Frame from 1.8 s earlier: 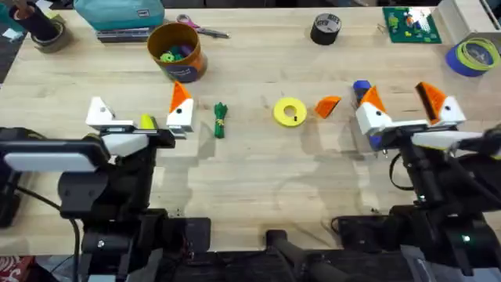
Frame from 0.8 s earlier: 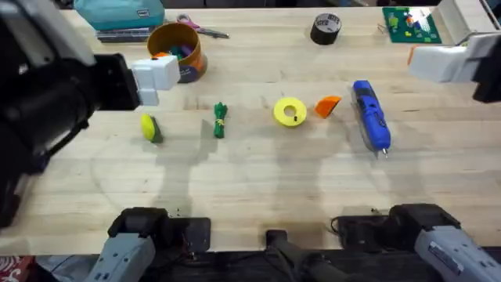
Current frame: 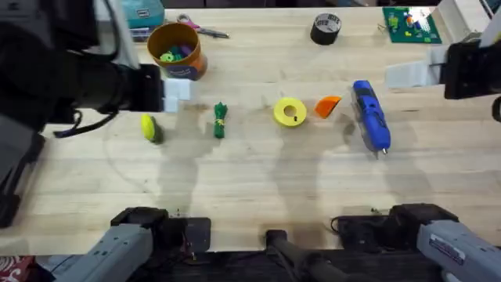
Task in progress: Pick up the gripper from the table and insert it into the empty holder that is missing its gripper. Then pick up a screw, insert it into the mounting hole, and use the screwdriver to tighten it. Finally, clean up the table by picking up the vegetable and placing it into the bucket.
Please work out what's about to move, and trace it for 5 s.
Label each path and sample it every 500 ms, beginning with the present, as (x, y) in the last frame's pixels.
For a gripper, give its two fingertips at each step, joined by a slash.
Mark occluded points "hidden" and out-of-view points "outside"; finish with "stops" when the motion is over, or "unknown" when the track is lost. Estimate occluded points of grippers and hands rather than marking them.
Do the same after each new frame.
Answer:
green toy asparagus bundle: (220, 120) (220, 120) (216, 120) (209, 119) stops
left gripper: (106, 81)/(186, 91) (156, 98)/(219, 110) (193, 110)/(230, 121) (203, 112)/(216, 120) (195, 94)/(210, 102) (171, 65)/(207, 73) (139, 52)/(221, 63) (141, 49)/(222, 60) (143, 28)/(229, 49) (79, 13)/(197, 27) (61, 11)/(188, 33)

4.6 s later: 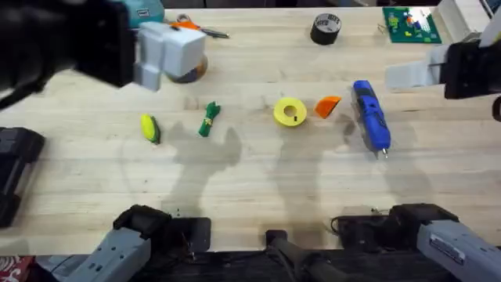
left gripper: (67, 9)/(190, 22) (59, 11)/(188, 36) (150, 57)/(239, 98) (173, 79)/(247, 122) (191, 97)/(254, 143) (197, 105)/(255, 150) (200, 107)/(256, 154) stops
right gripper: (389, 80)/(407, 60) (389, 80)/(407, 60) (389, 80)/(407, 60) (389, 80)/(407, 60) (389, 80)/(407, 60) (389, 80)/(407, 60) (389, 80)/(407, 60) (389, 80)/(407, 60) (387, 84)/(406, 66) (360, 101)/(384, 83) (333, 103)/(359, 86)

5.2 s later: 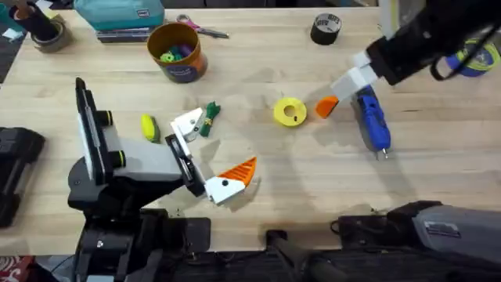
orange gripper finger piece: (327, 107) (327, 107) (327, 107) (327, 107) (326, 107) (337, 81) (338, 44) (268, 32) (268, 62) (267, 91) (254, 113)
right gripper: (327, 99)/(352, 81) (315, 117)/(342, 97) (308, 123)/(337, 103) (309, 121)/(335, 103) (323, 110)/(330, 105) (335, 82)/(341, 78) (333, 43)/(338, 45) (272, 28)/(275, 34) (273, 58)/(276, 66) (272, 85)/(276, 95) (260, 107)/(264, 116)

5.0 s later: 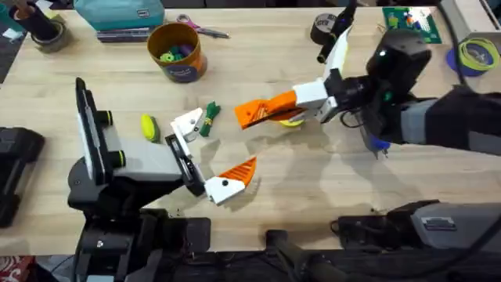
orange gripper finger piece: (254, 113) (241, 121) (235, 122) (232, 127) (228, 131) (219, 131) (214, 130) stops
right gripper: (260, 107)/(264, 116) (247, 114)/(251, 123) (242, 116)/(245, 124) (239, 121)/(243, 129) (235, 125)/(239, 134) (226, 125)/(230, 133) (222, 123)/(226, 131) stops

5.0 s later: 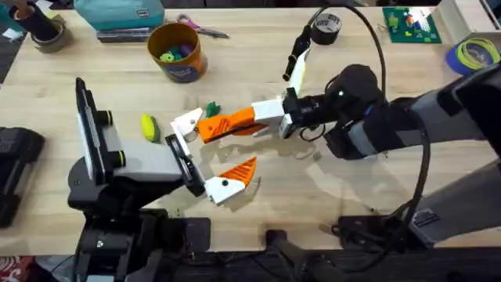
orange gripper finger piece: (215, 128) (212, 128) (211, 127) (206, 123) stops
left gripper: (201, 108)/(256, 156) (201, 108)/(256, 155) (201, 108)/(256, 155) (200, 108)/(255, 155) (200, 108)/(256, 156) (200, 107)/(255, 155) (200, 107)/(255, 155) (199, 107)/(255, 155) (199, 107)/(255, 154) (199, 107)/(255, 154) (211, 111)/(256, 155)
right gripper: (223, 121)/(227, 130) (219, 121)/(223, 129) (218, 120)/(222, 128) (212, 116)/(216, 125) (210, 117)/(214, 126) (207, 115)/(210, 124) (208, 113)/(212, 122) stops

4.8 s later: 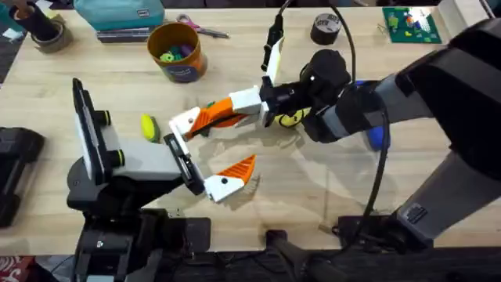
left gripper: (199, 107)/(255, 154) (229, 116)/(256, 156) stops
right gripper: (206, 113)/(210, 122) (204, 107)/(214, 125) (233, 83)/(238, 108) (262, 68)/(266, 96) (292, 90)/(304, 103) (323, 112)/(342, 111) (322, 122)/(346, 115) (310, 129)/(336, 118) (288, 132)/(314, 117) (279, 131)/(305, 110) (279, 131)/(303, 109)

